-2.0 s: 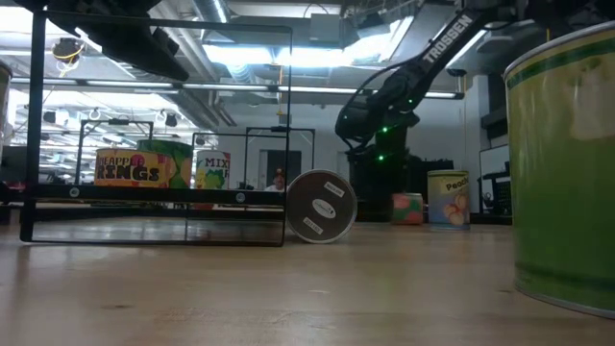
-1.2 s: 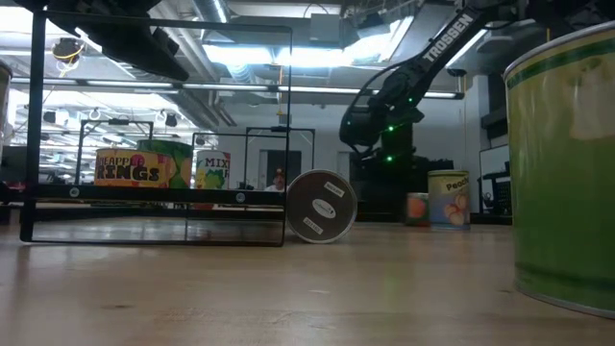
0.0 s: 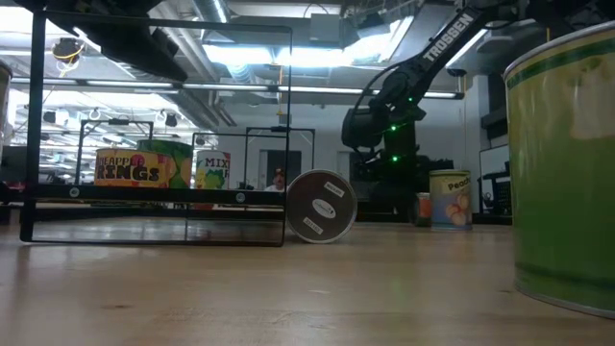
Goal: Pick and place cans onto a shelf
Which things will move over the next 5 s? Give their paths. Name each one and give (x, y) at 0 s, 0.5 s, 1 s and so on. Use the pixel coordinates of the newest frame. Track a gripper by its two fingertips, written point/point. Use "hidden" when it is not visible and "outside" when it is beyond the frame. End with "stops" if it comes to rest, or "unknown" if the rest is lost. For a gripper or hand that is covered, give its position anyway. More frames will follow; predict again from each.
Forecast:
mandarin oranges can: (430, 210) (427, 210) (426, 210) (426, 210) (427, 210) (431, 209) (436, 208) (435, 208) (377, 191) hidden hidden
robot's right gripper: (401, 218)/(407, 210) (397, 212)/(402, 205) (395, 205)/(401, 200) (403, 205)/(408, 199) (408, 205)/(413, 199) (414, 203)/(418, 197) (418, 201)/(418, 200) (416, 201)/(417, 201) (364, 180)/(364, 180) (319, 173)/(319, 174) (310, 183)/(310, 184)

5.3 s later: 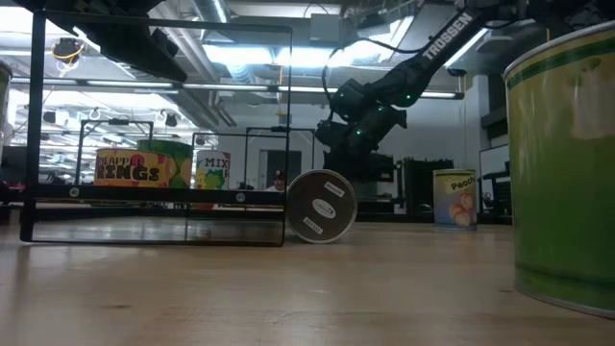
robot's right gripper: (313, 191)/(314, 191) (312, 190)/(314, 191) (306, 175)/(309, 178) (323, 170)/(322, 173) (323, 177)/(320, 178) (313, 175)/(317, 179) (310, 177)/(316, 181) (308, 197)/(314, 199) (318, 199)/(318, 199) (365, 192)/(365, 192) (368, 192)/(365, 192)

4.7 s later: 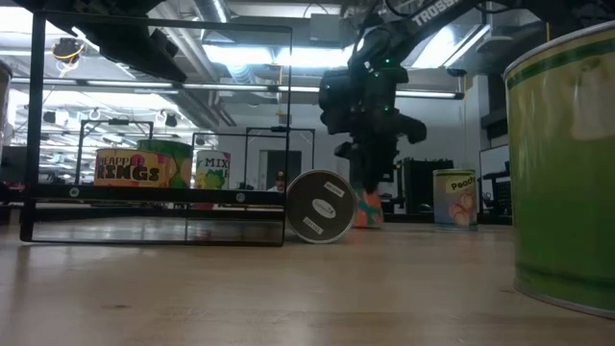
mandarin oranges can: (365, 208) (362, 208) (359, 209) (354, 210) (354, 210) (353, 210) (352, 210) (350, 210) (357, 208) (355, 208) (350, 209)
robot's right gripper: (368, 192)/(367, 192) (369, 192)/(366, 193) (370, 193)/(368, 194) (356, 191)/(355, 192) (341, 188)/(341, 189) (325, 182)/(334, 186) (330, 190)/(341, 192) (336, 201)/(338, 202) (357, 194)/(356, 194) stops

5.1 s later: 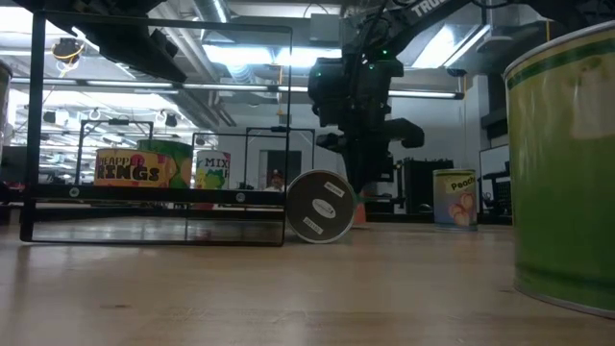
mandarin oranges can: (350, 209) (347, 209) hidden hidden hidden hidden hidden hidden hidden (313, 177) (280, 141)
robot's right gripper: (356, 191)/(353, 191) (353, 191)/(350, 191) (347, 196)/(343, 195) (344, 199)/(340, 198) (344, 200)/(338, 199) (340, 193)/(328, 190) (325, 181)/(318, 179) (324, 200)/(318, 198) (318, 198)/(317, 198) (318, 155)/(318, 155) (291, 117)/(291, 117)

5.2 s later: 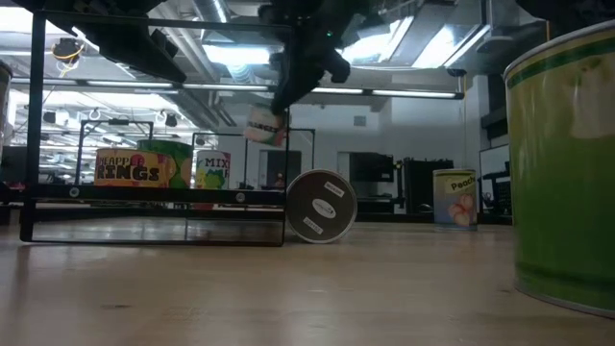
mandarin oranges can: (266, 126) (235, 146) (226, 171) (225, 171) (226, 173) (234, 175) (239, 174) (235, 174) (232, 174) (225, 174) (220, 173)
robot's left gripper: (184, 78)/(181, 76) (184, 78)/(181, 76) (184, 78)/(181, 76) (184, 78)/(181, 76) (184, 78)/(181, 76) (184, 78)/(181, 76) (184, 78)/(181, 76) (184, 78)/(181, 76) (184, 78)/(181, 76) (184, 78)/(181, 76) (181, 96)/(179, 95)
robot's right gripper: (274, 111)/(274, 111) (242, 134)/(242, 134) (235, 163)/(235, 162) (235, 163)/(235, 163) (237, 168)/(233, 165) (237, 167)/(233, 164) (272, 180)/(266, 175) (272, 180)/(271, 176) (261, 178)/(264, 178) (250, 172)/(254, 172) (247, 170)/(252, 171)

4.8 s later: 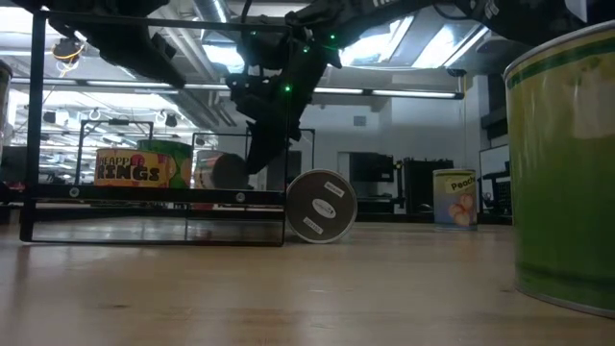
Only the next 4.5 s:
mandarin oranges can: (222, 173) (218, 173) (218, 173) (218, 173) (215, 173) (211, 173) (214, 169) (248, 151) (276, 136) (283, 139)
robot's left gripper: (184, 83)/(181, 81) (178, 100)/(176, 99) stops
robot's right gripper: (249, 171)/(253, 172) (247, 170)/(252, 170) (246, 169)/(251, 170) (243, 167)/(248, 168) (236, 170)/(242, 171) (229, 180)/(235, 180) (231, 179)/(232, 179) (260, 166)/(261, 167) (304, 143)/(305, 145) (320, 147)/(321, 149)

